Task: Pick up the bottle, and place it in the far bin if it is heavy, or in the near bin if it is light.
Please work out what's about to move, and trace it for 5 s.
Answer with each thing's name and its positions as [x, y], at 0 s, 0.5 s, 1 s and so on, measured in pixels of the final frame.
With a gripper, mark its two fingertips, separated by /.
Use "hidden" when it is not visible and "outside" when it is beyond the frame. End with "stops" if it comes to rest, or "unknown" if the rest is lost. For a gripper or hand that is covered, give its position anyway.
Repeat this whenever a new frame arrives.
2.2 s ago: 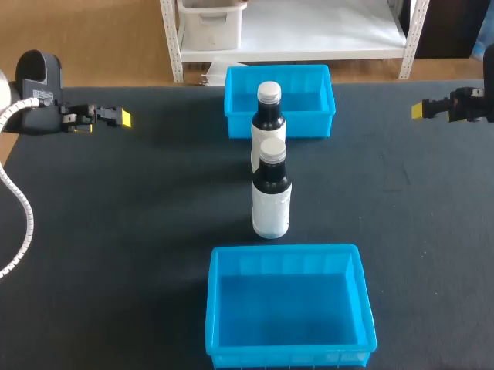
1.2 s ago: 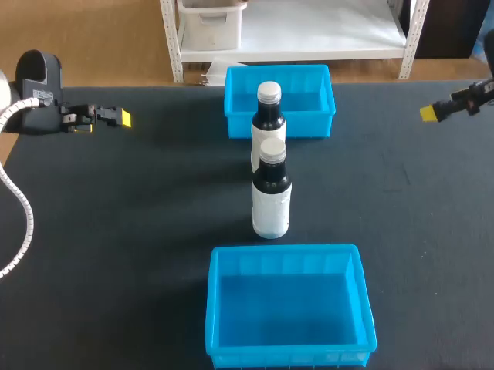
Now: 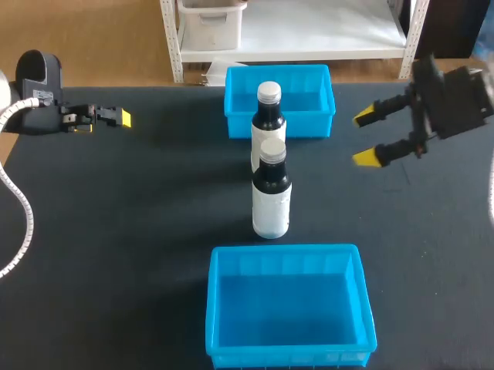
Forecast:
dark bottle with white label: [272, 192] [272, 192] [272, 192] [272, 192] [272, 193] [284, 190] [296, 186] [299, 187] stops
robot's right gripper: [356, 159]/[356, 124] [310, 175]/[307, 141] [278, 188]/[276, 155] [266, 189]/[266, 156] [264, 178]/[264, 160] [276, 161]/[276, 145] [292, 156]/[293, 141] [294, 165]/[294, 148] [290, 185]/[290, 153] [286, 179]/[287, 154] [287, 173]/[287, 158]

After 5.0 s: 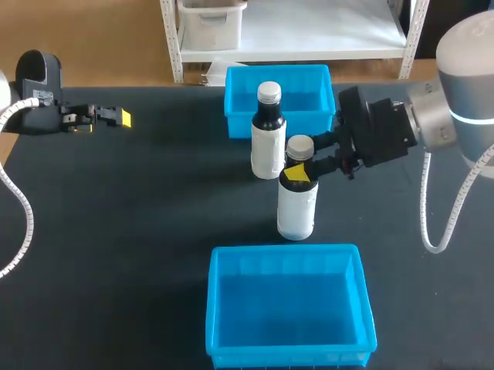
dark bottle with white label: [298, 190] [306, 175] [352, 146] [370, 151] [344, 195] [289, 242] [257, 271] [247, 267] stops
robot's right gripper: [287, 173]/[287, 158] [296, 156]/[297, 141] [342, 125]/[346, 110] [364, 124]/[366, 107] [336, 172]/[332, 151] [275, 224]/[268, 202] [247, 254]/[239, 233] [237, 252]/[230, 231] [250, 261]/[237, 219] [305, 198]/[306, 164] [308, 144]/[313, 112]

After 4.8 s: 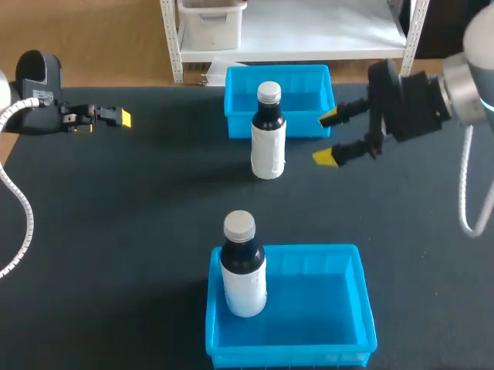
dark bottle with white label: [269, 134] [269, 134] [269, 134] [269, 134] [269, 132] [281, 125] [297, 116] [313, 107] [340, 93] [334, 71] [318, 47]
robot's right gripper: [316, 159]/[321, 126] [295, 127]/[298, 98] [280, 117]/[280, 91] [263, 123]/[262, 97] [261, 116]/[261, 100] [261, 114]/[260, 102] [267, 104]/[267, 92] [300, 88]/[300, 76] [333, 70]/[336, 58] [347, 45]/[352, 33] [310, 22]/[314, 10]

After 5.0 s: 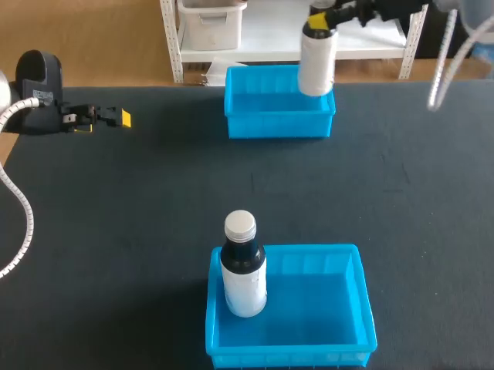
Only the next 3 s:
dark bottle with white label: [318, 47] [276, 55] [257, 75] [258, 81] stops
robot's right gripper: [310, 22]/[314, 10] [267, 34]/[270, 22] [248, 54]/[251, 43] [248, 68]/[254, 49] [278, 60]/[288, 41] [321, 53]/[326, 37] [339, 78]/[337, 62]

